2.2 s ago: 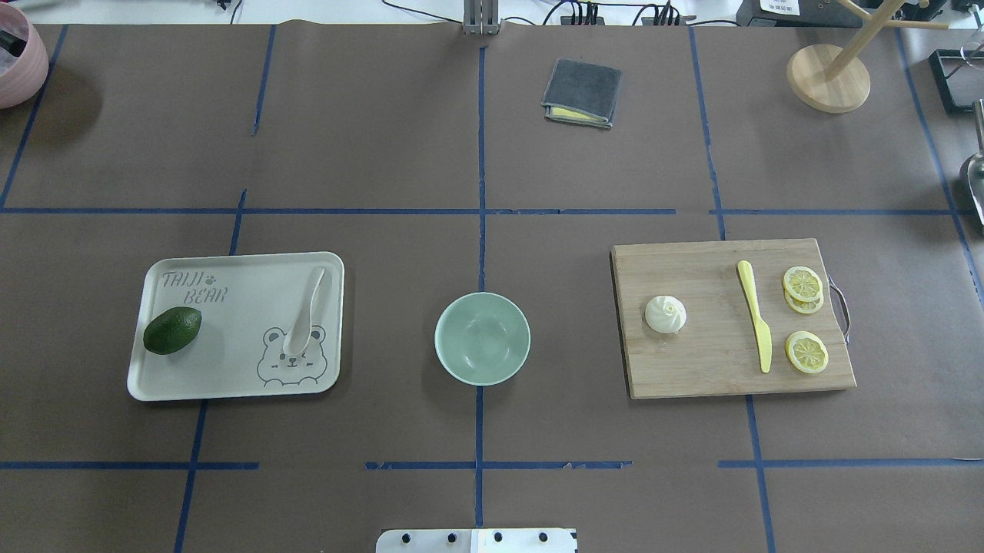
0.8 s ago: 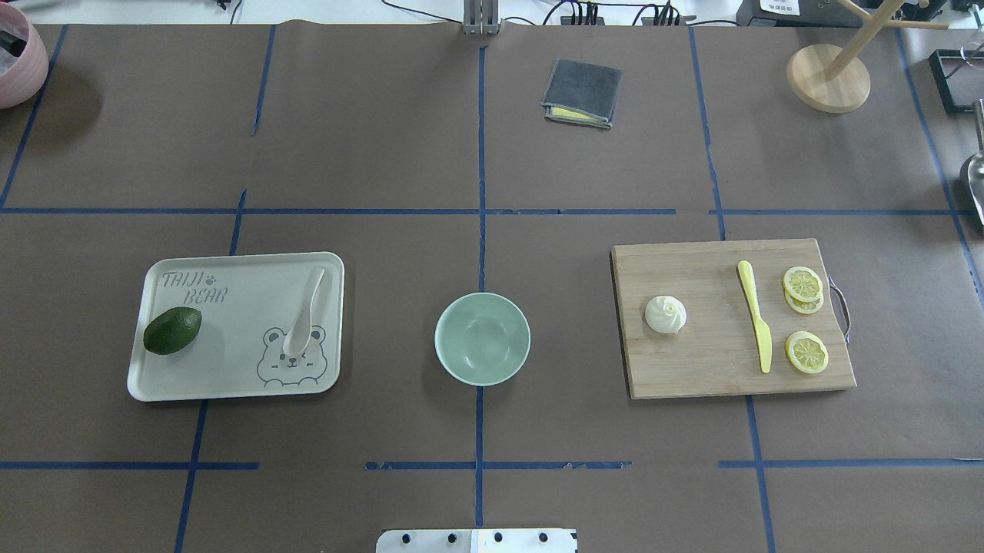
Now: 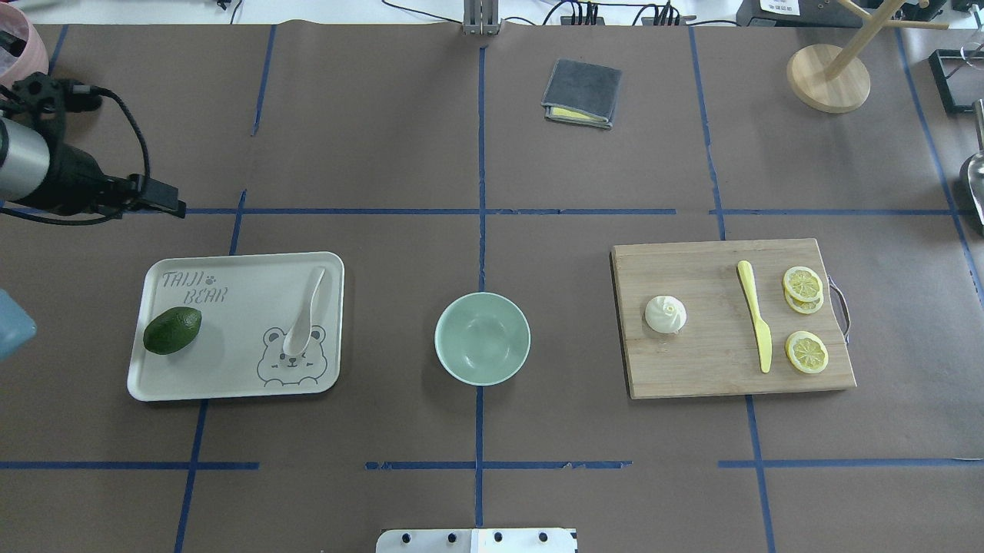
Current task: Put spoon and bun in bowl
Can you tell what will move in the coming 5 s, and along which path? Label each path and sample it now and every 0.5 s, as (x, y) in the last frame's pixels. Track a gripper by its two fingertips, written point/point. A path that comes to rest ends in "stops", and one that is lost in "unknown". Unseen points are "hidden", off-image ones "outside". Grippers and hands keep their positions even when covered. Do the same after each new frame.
white ceramic spoon: (304, 316) (304, 316) (304, 316) (304, 316) (305, 316) (305, 316) (305, 314) (308, 297) (329, 278) (366, 268) (403, 259)
robot's left gripper: (123, 210)/(181, 211) (227, 249)/(285, 247) (272, 278)/(325, 277) (288, 302)/(331, 301) (295, 304)/(326, 303) (304, 304)/(319, 304) (303, 303)/(314, 302) (297, 284)/(308, 284) (333, 261)/(343, 258) (382, 243)/(392, 238) (400, 240)/(410, 234)
robot's right gripper: outside outside (956, 165)/outside (949, 168)/outside (945, 168)/outside (943, 168)/outside (940, 167)/outside (902, 168)/(958, 174) (807, 193)/(864, 201) (698, 243)/(756, 249) (658, 290)/(715, 291)

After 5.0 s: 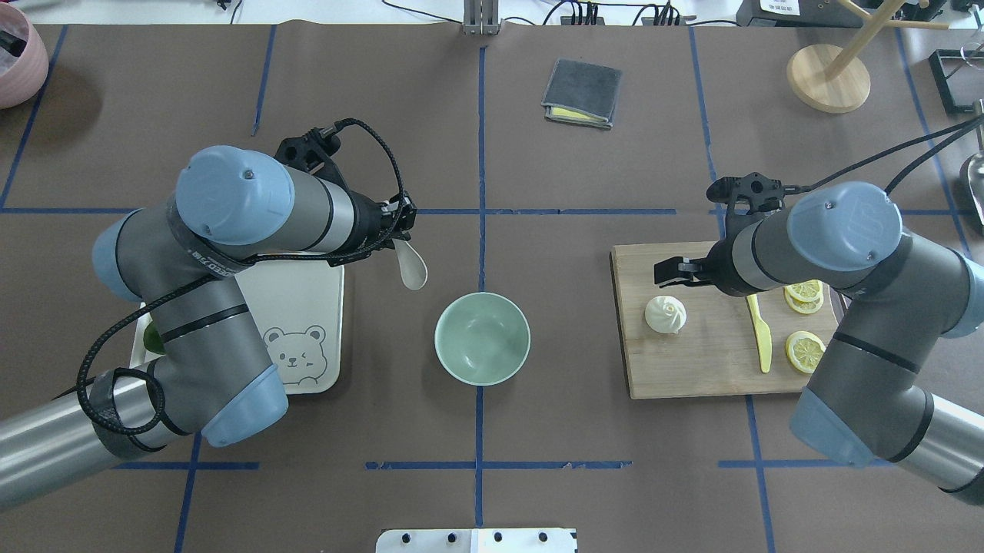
white ceramic spoon: (406, 258) (425, 266) (444, 274) (463, 283) (469, 299) (475, 314) (480, 326) stops
white steamed bun: (664, 315) (664, 314) (664, 314) (664, 313) (649, 301) (635, 290) (609, 278) (534, 279) (490, 322) (476, 362) (471, 361)
robot's left gripper: (402, 241)/(411, 234) (410, 245)/(420, 238) (423, 250)/(432, 243) (449, 266)/(458, 258) (458, 282)/(467, 275) (444, 292)/(479, 267) (406, 273)/(460, 244) (309, 192)/(371, 176) (209, 141)/(276, 138) (183, 128)/(250, 128) (124, 118)/(191, 124)
robot's right gripper: (657, 292)/(713, 293) (646, 311)/(699, 309) (663, 311)/(673, 311) (663, 304)/(669, 304) (656, 291)/(661, 291) (644, 282)/(649, 282) (614, 272)/(619, 272) (531, 266)/(536, 267) (480, 305)/(486, 305) (468, 320)/(503, 323) (501, 280)/(566, 285)

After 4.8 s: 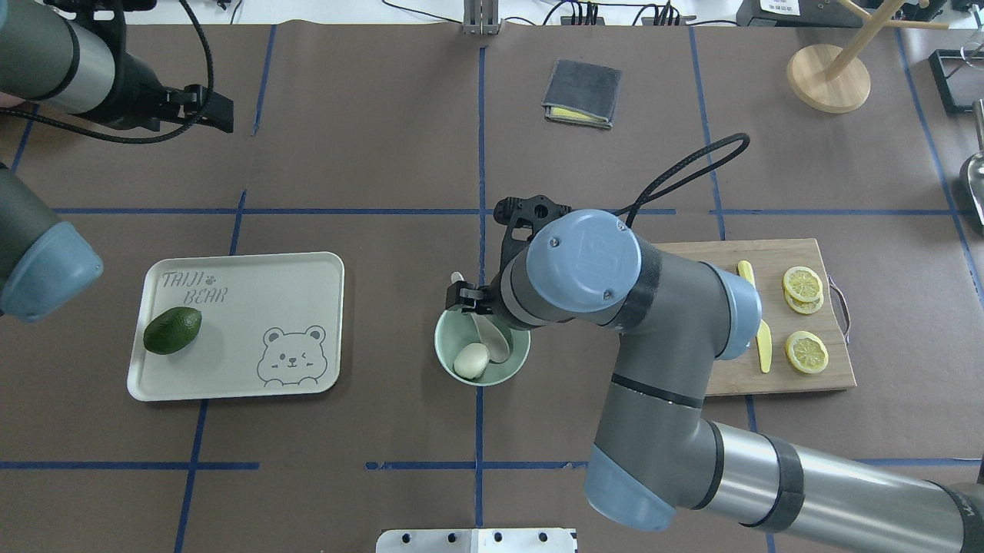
robot's left gripper: (162, 122)/(230, 125) (58, 111)/(127, 124) outside outside outside outside outside outside outside stops
robot's right gripper: (469, 309)/(524, 315) (562, 245)/(627, 245) (696, 196)/(760, 187) (882, 176)/(940, 162) outside outside outside outside stops

